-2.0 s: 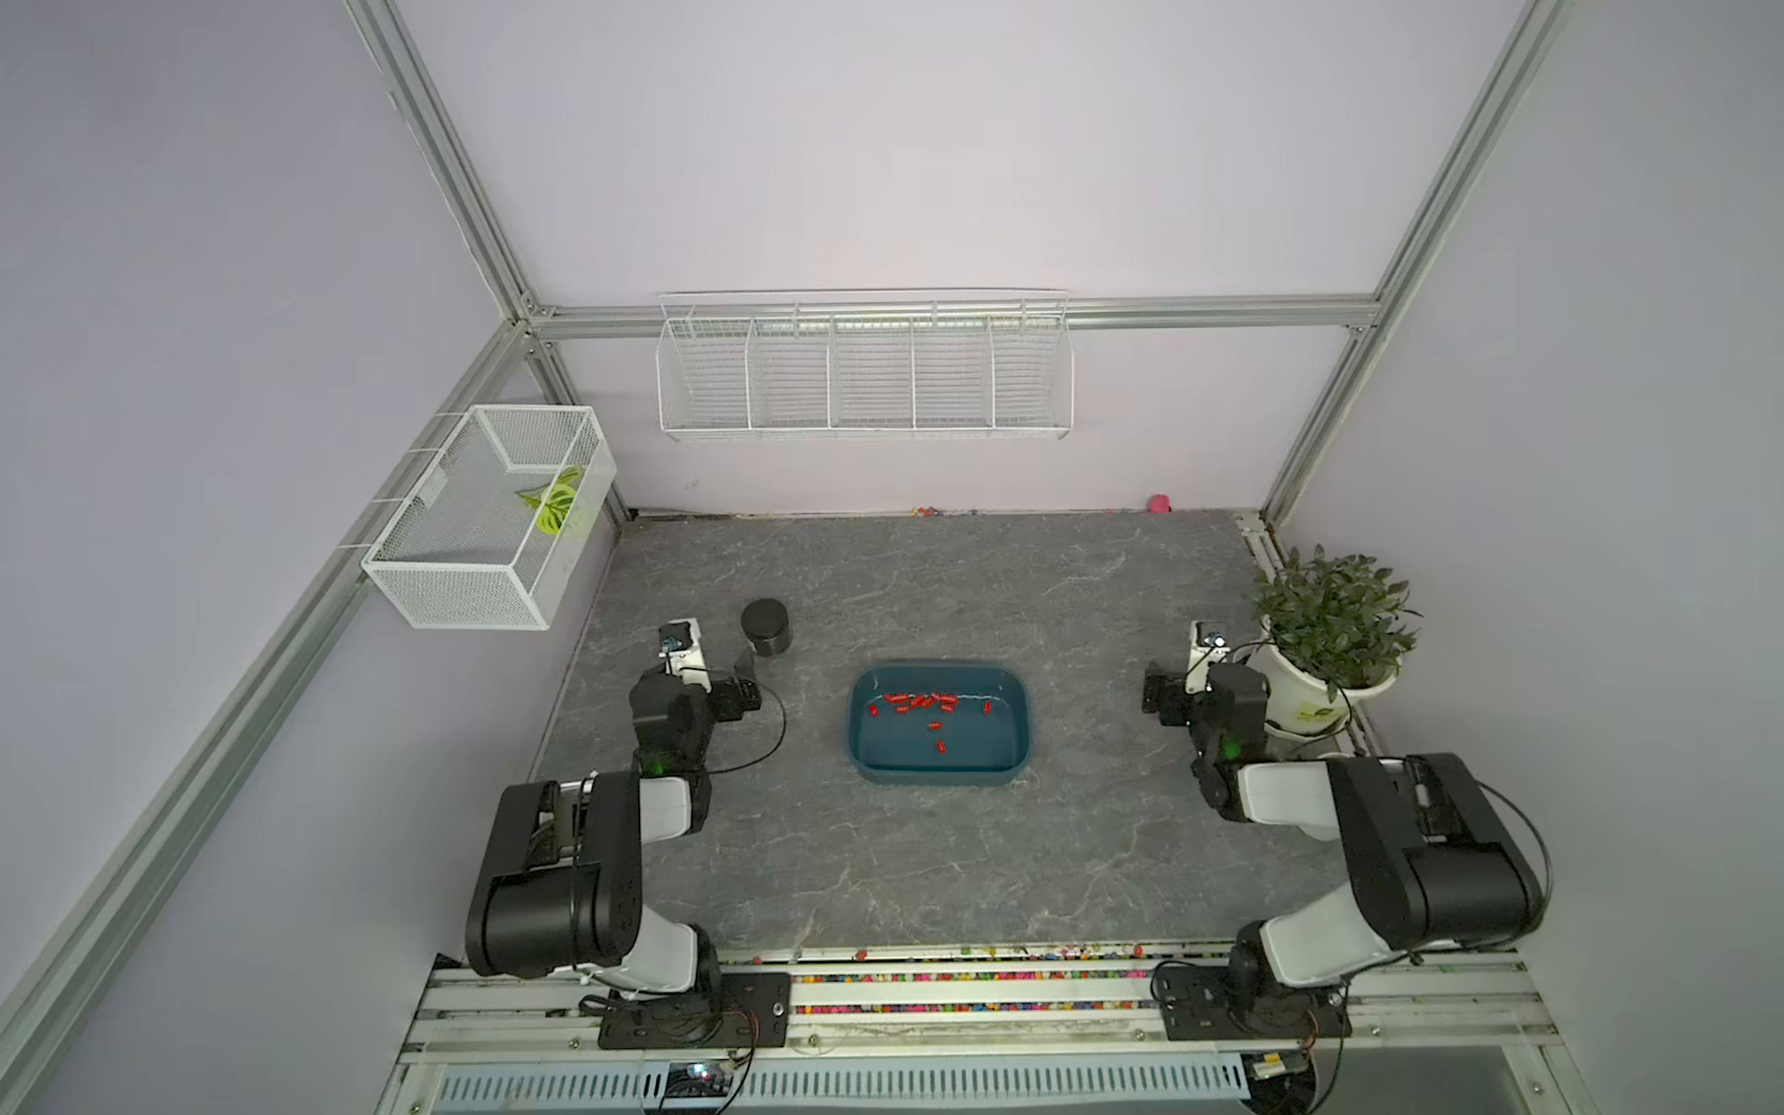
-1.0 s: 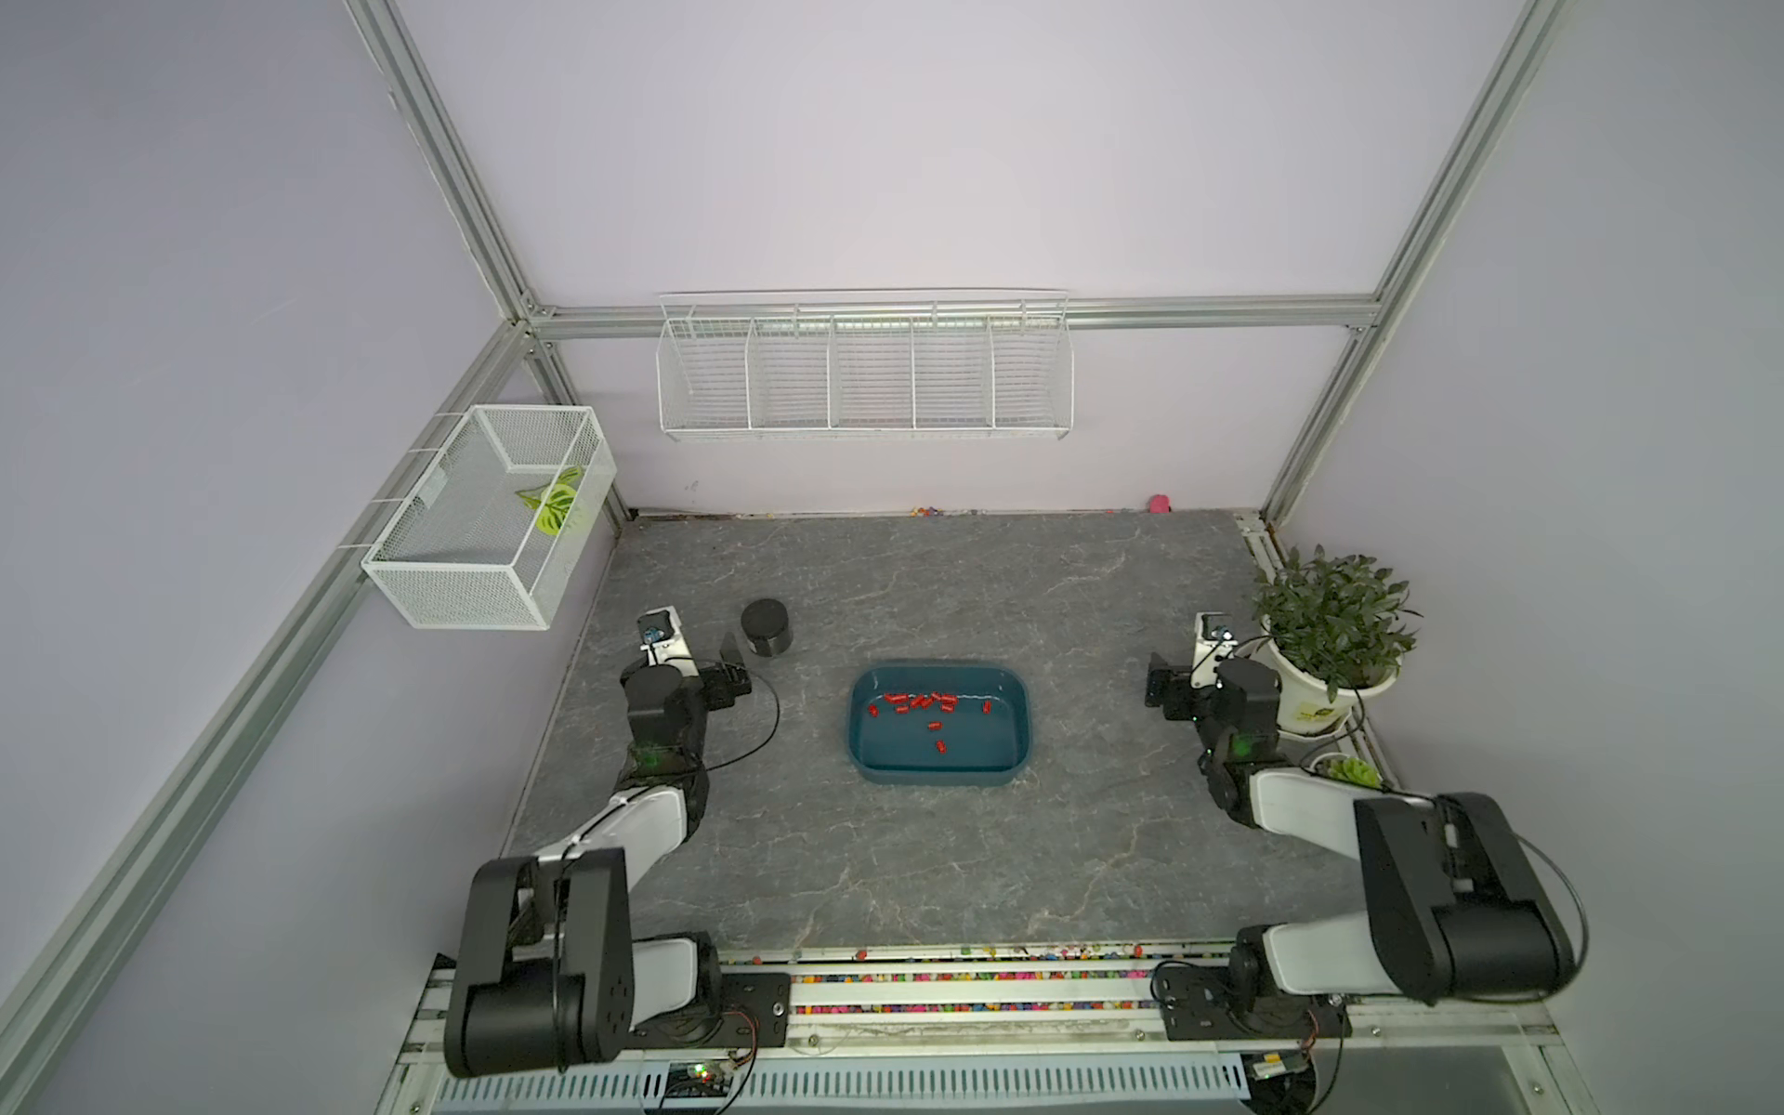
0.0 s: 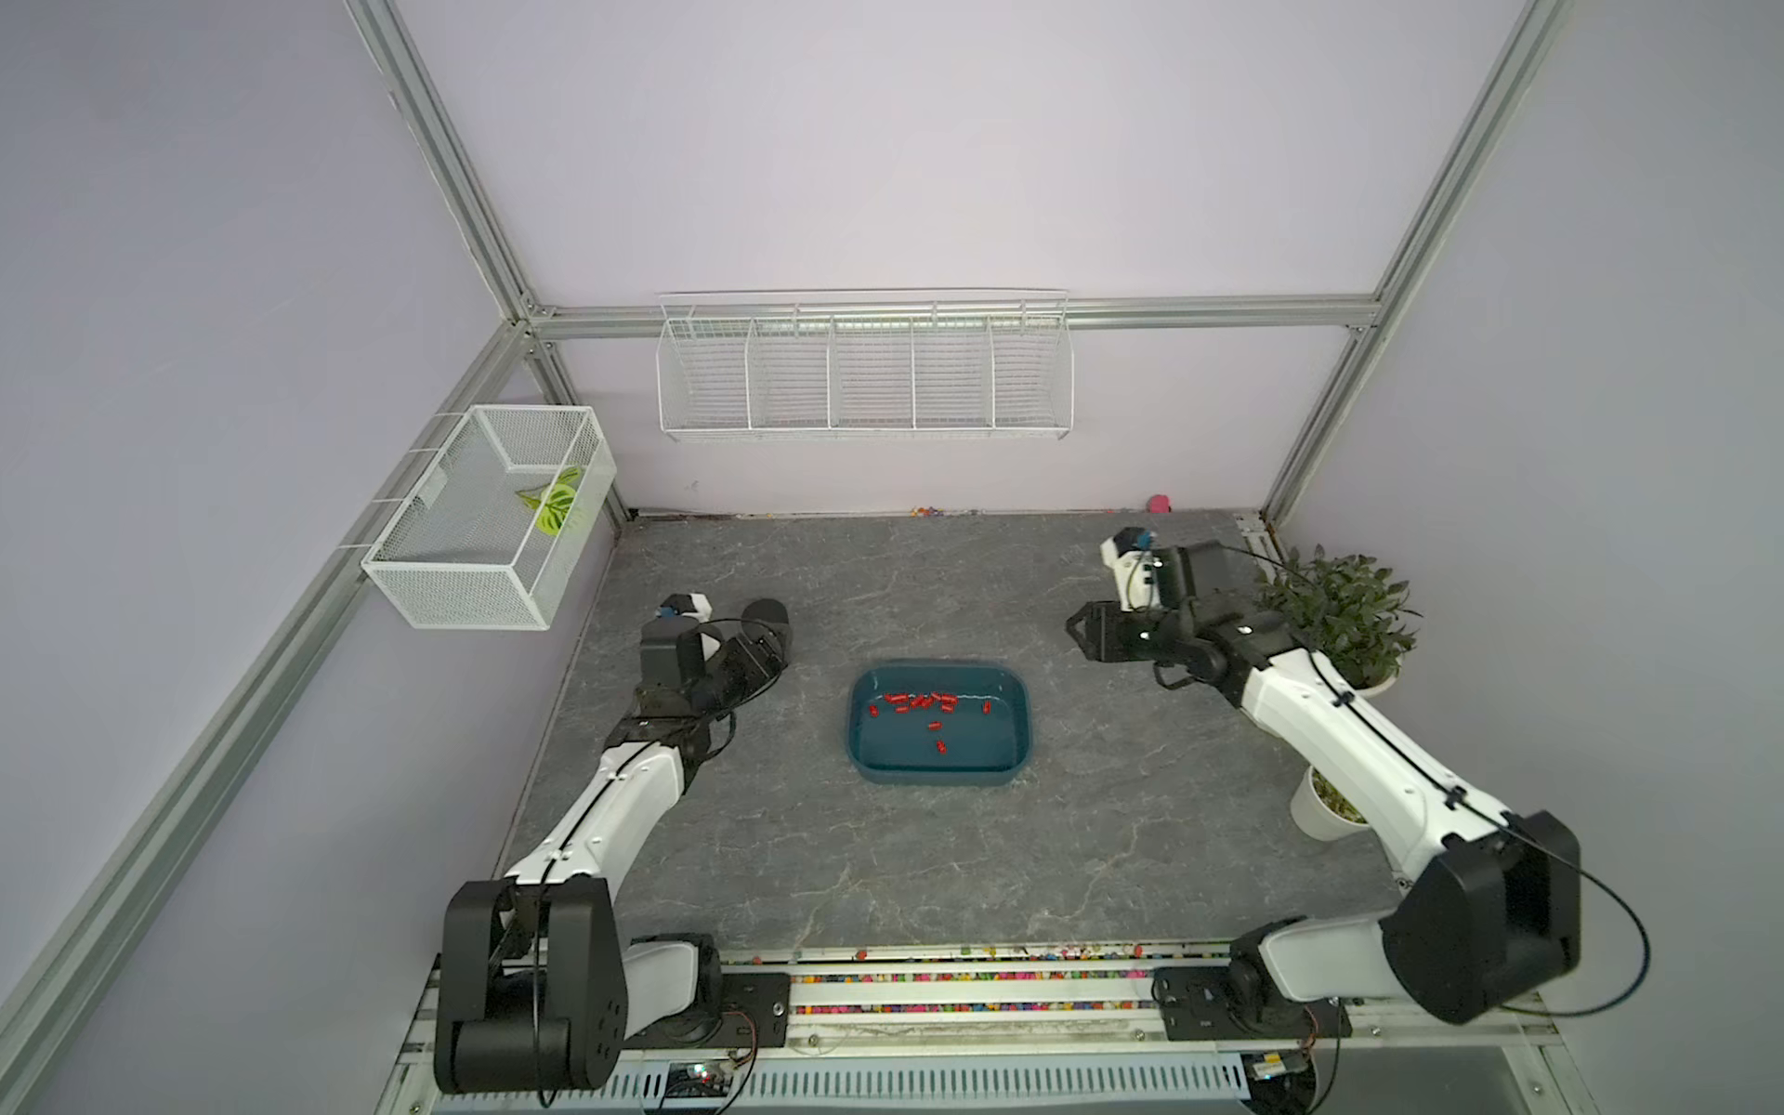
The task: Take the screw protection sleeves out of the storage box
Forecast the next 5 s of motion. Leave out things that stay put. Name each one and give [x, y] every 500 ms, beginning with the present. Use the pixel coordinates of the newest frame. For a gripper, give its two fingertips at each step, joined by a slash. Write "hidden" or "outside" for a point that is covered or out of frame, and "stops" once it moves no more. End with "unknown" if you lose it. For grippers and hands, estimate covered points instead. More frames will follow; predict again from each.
small red sleeve: [948, 705] hidden hidden hidden hidden hidden hidden hidden [970, 705] [983, 734] [987, 741]
robot's left gripper: [751, 662]/[789, 631] [809, 669]/[840, 647] stops
robot's right gripper: [1067, 627]/[1098, 626] [951, 686]/[972, 678] [933, 716]/[955, 707] [935, 703]/[956, 696] [934, 711]/[954, 705] [936, 711]/[954, 705] [939, 708]/[951, 704] [943, 711]/[952, 709] [959, 676]/[969, 673] [1022, 684]/[1035, 681] [976, 692]/[992, 687]

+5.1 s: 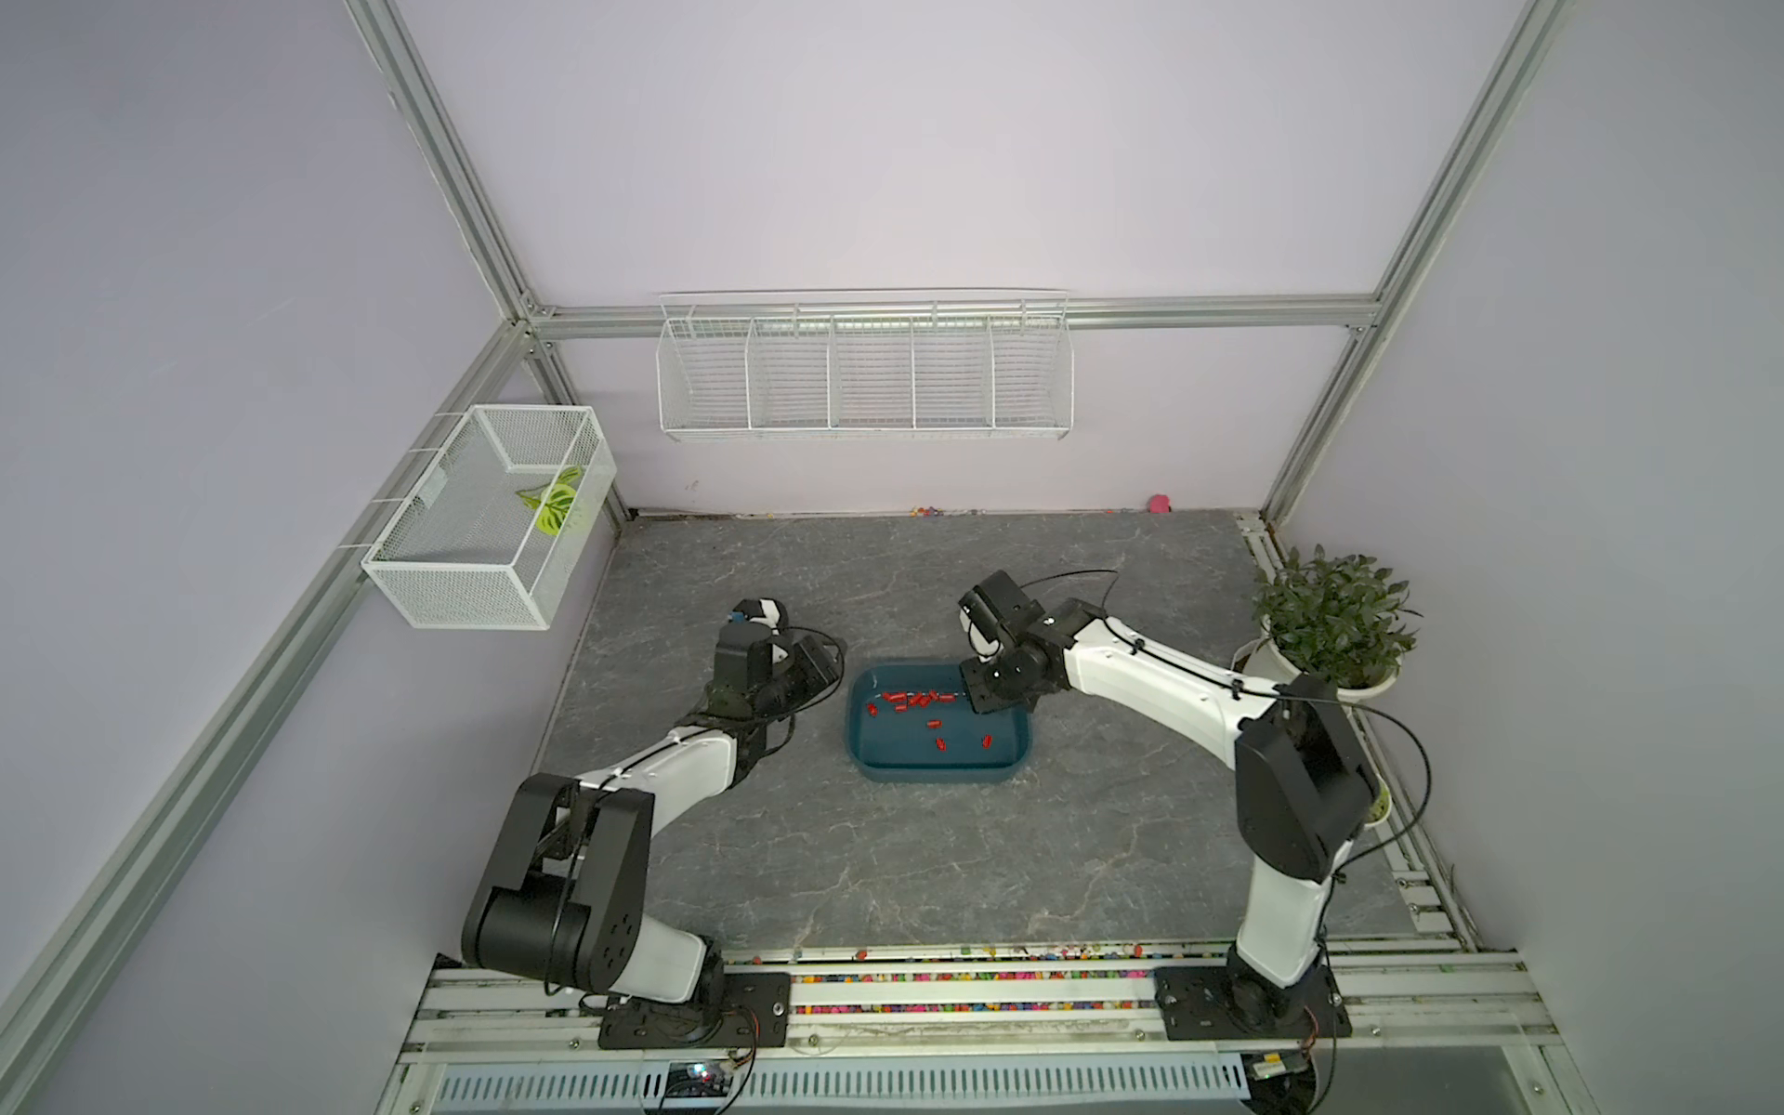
robot's right gripper: [973, 697]/[990, 693] [971, 699]/[990, 695] [972, 701]/[990, 697] [973, 706]/[992, 703] [971, 704]/[988, 701] [976, 702]/[980, 702] [976, 689]/[981, 689] [1022, 659]/[1027, 659] [1089, 708]/[1094, 708] [1076, 727]/[1084, 726] [1070, 729]/[1078, 729]

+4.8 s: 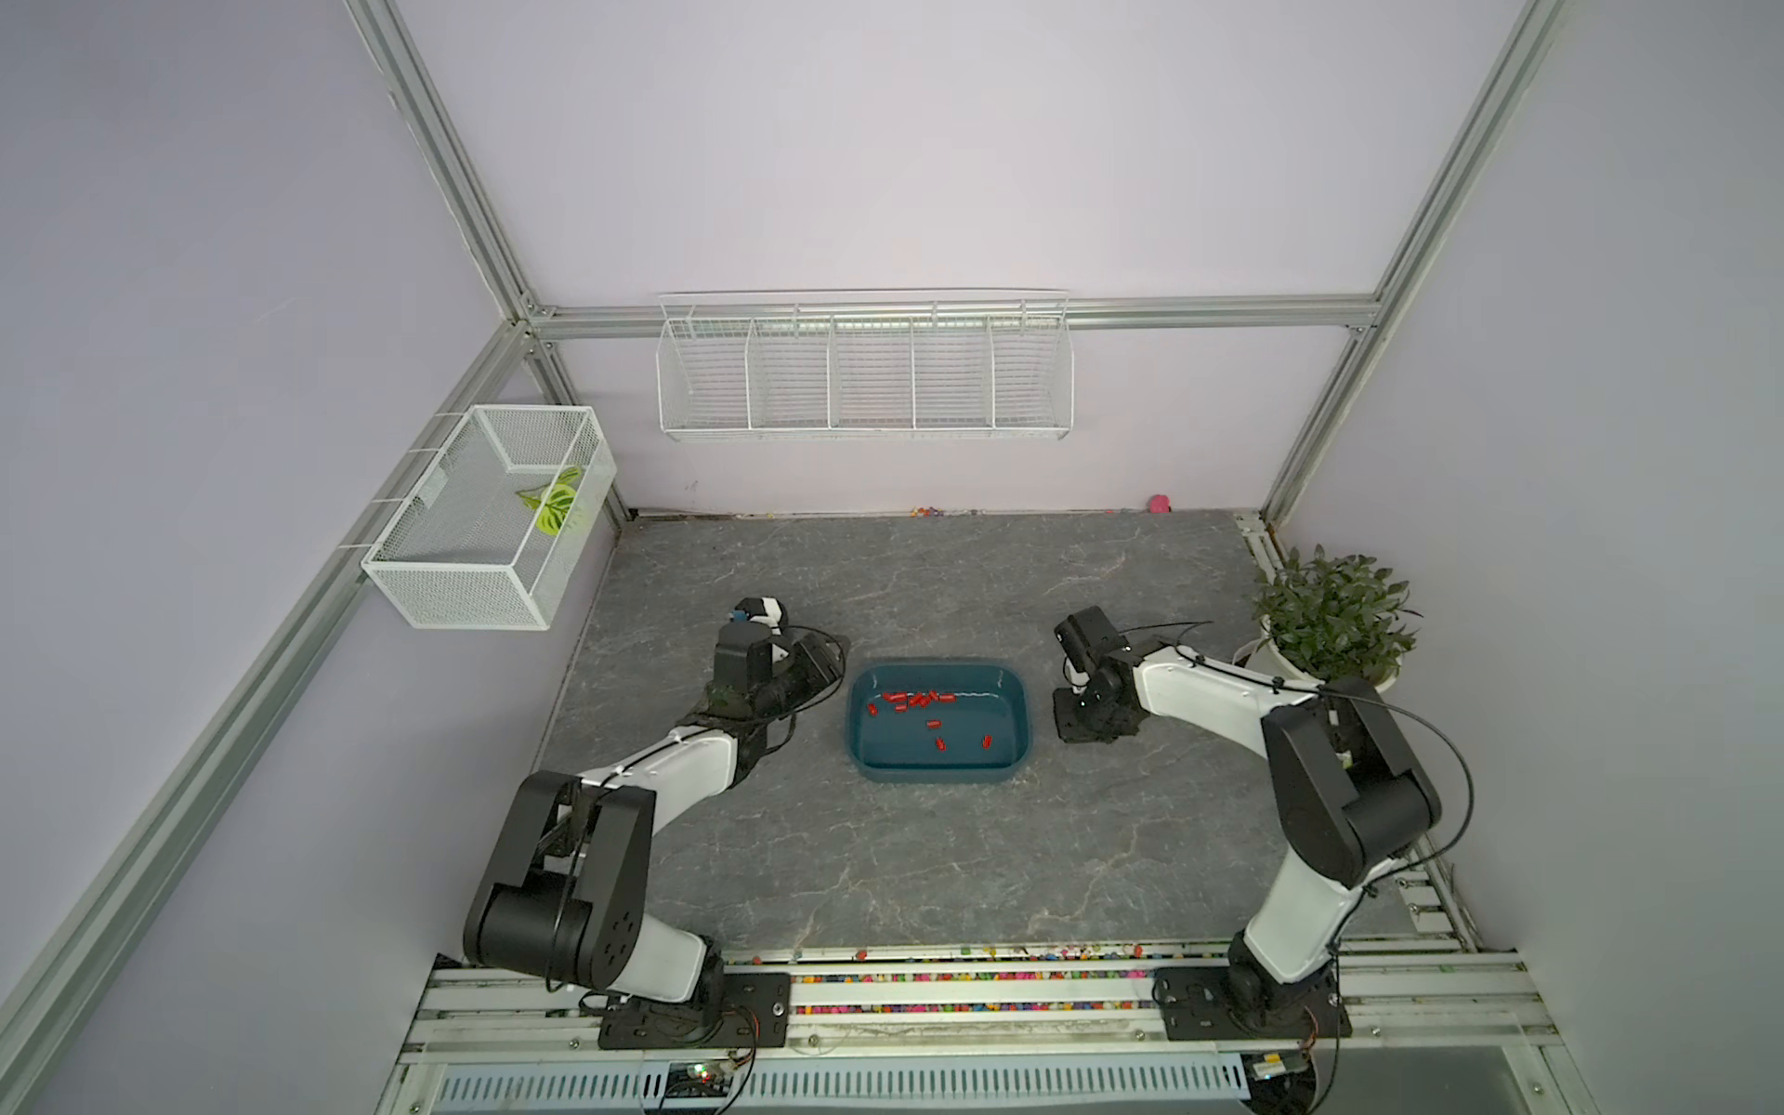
robot's left gripper: [824, 660]/[848, 642] [824, 660]/[848, 642] [824, 661]/[848, 643] [825, 664]/[849, 646] [829, 662]/[845, 650] [823, 671]/[842, 658] [828, 702]/[850, 687] stops
robot's right gripper: [1073, 731]/[1081, 731] [1065, 728]/[1080, 728] [1067, 730]/[1094, 729] [1019, 670]/[1043, 665] [931, 680]/[949, 672] [899, 691]/[914, 683] [894, 699]/[911, 690] [891, 707]/[908, 697] stops

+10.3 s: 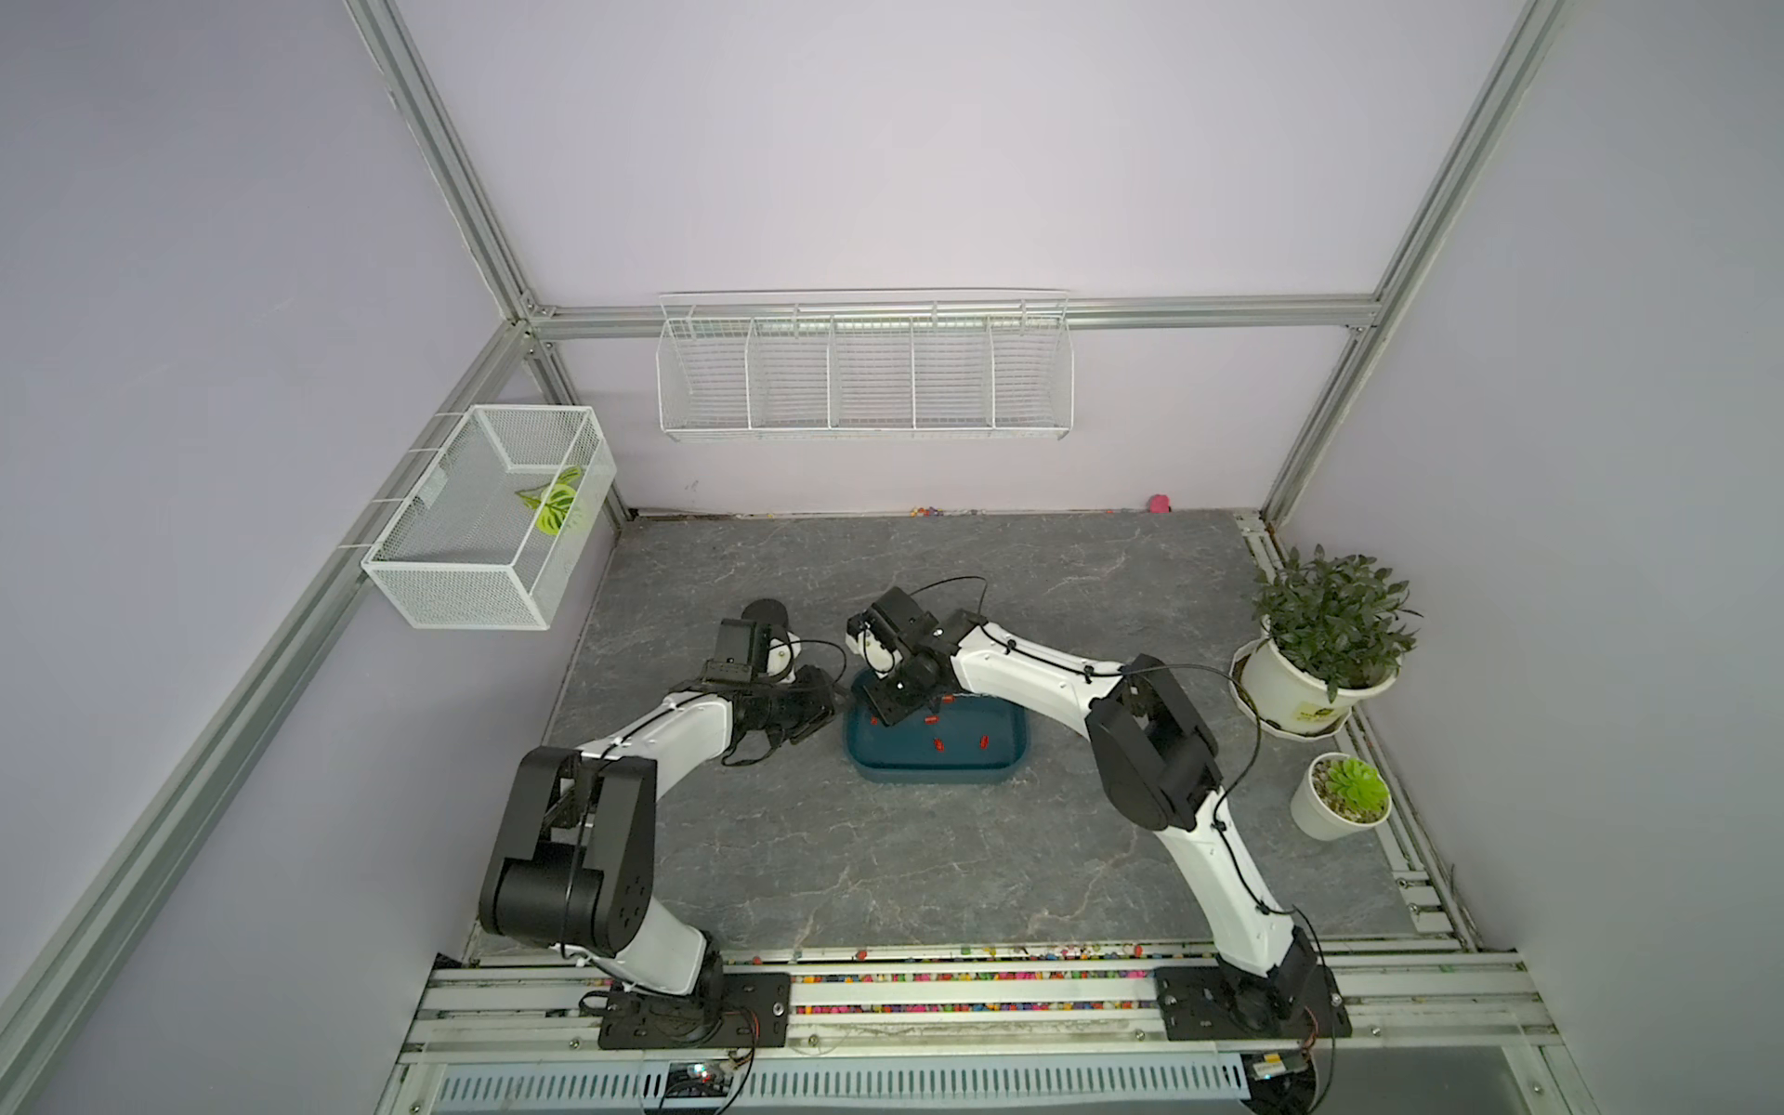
robot's right gripper: [872, 712]/[884, 705] [865, 714]/[877, 706] [862, 711]/[872, 705] [865, 710]/[868, 708] [884, 700]/[886, 699] [935, 671]/[938, 669] [1049, 708]/[1054, 707] [1054, 737]/[1059, 736] [1051, 742]/[1058, 741] [1049, 741]/[1072, 736] [1045, 675]/[1070, 668]

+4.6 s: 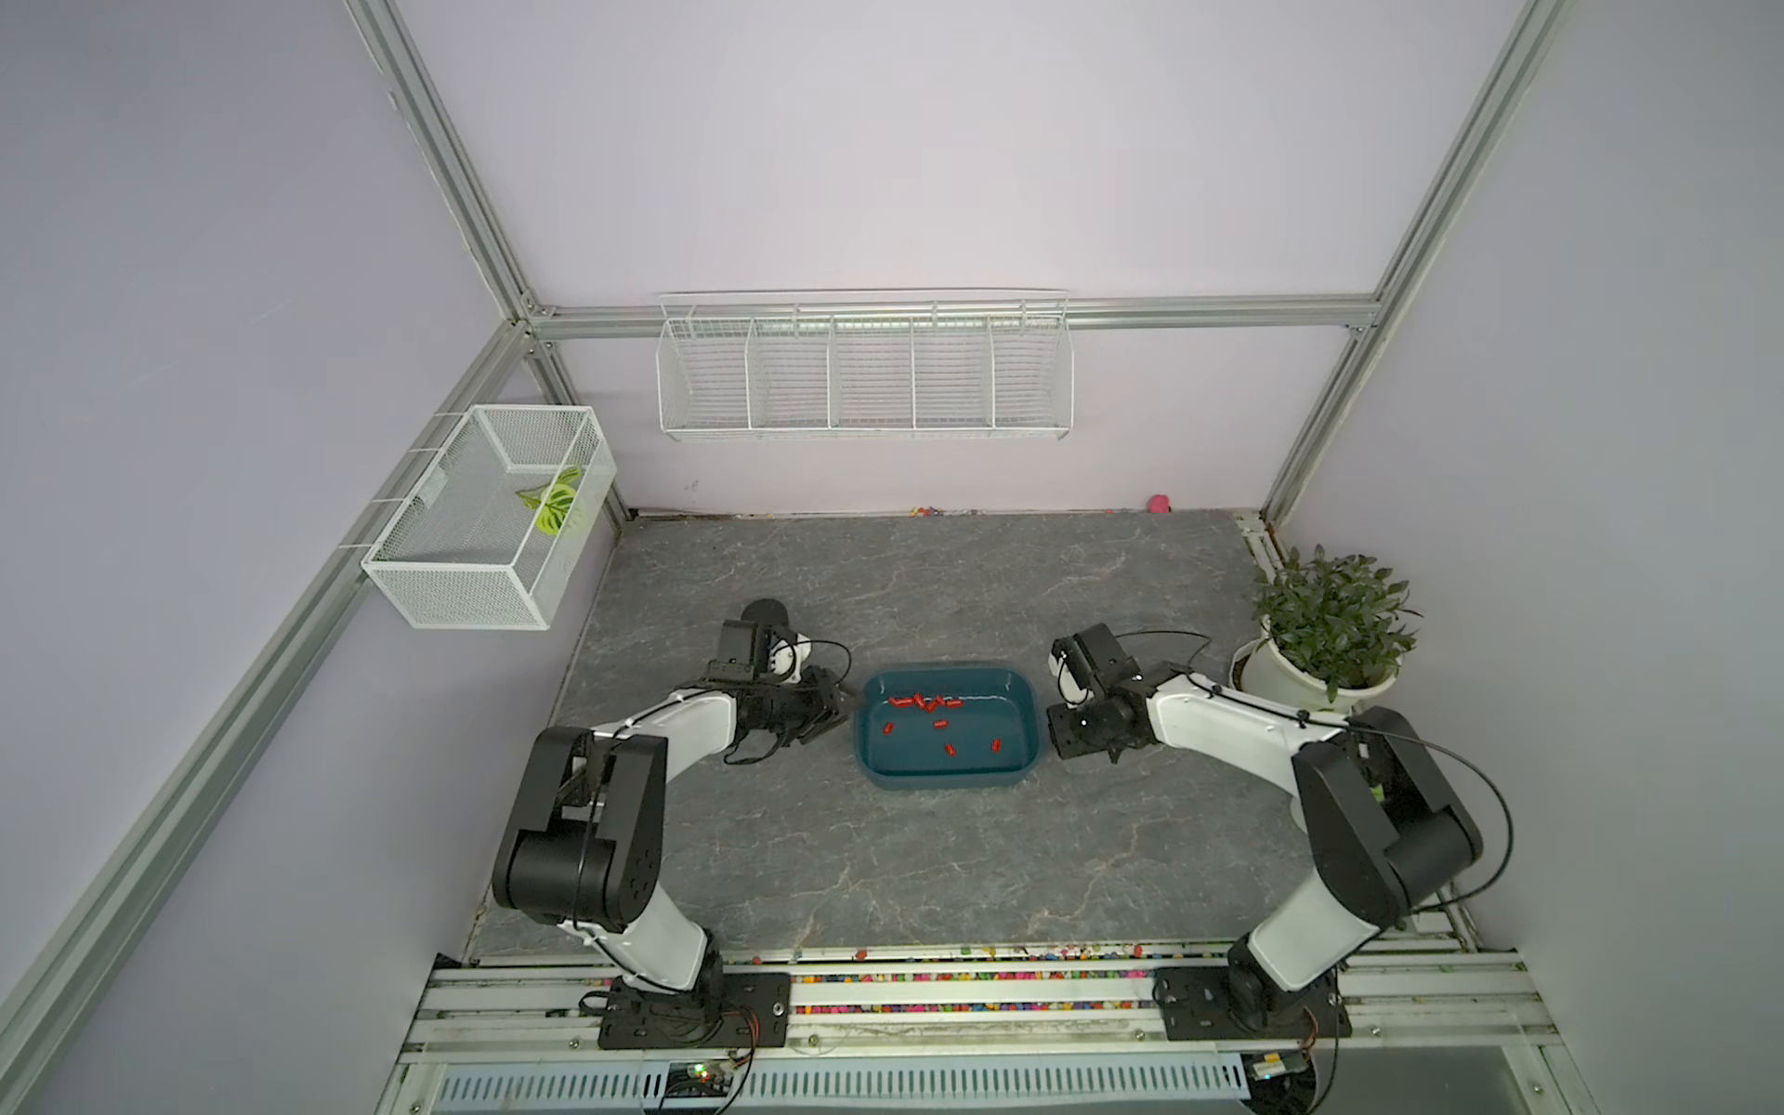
robot's right gripper: [1052, 739]/[1077, 734] [1024, 663]/[1046, 655] [909, 712]/[928, 700] [880, 739]/[900, 725] [876, 741]/[897, 727] [872, 735]/[890, 724] [880, 733]/[886, 729] [896, 718]/[899, 716] [944, 678]/[948, 676] [1052, 700]/[1056, 699] [1072, 733]/[1077, 732]

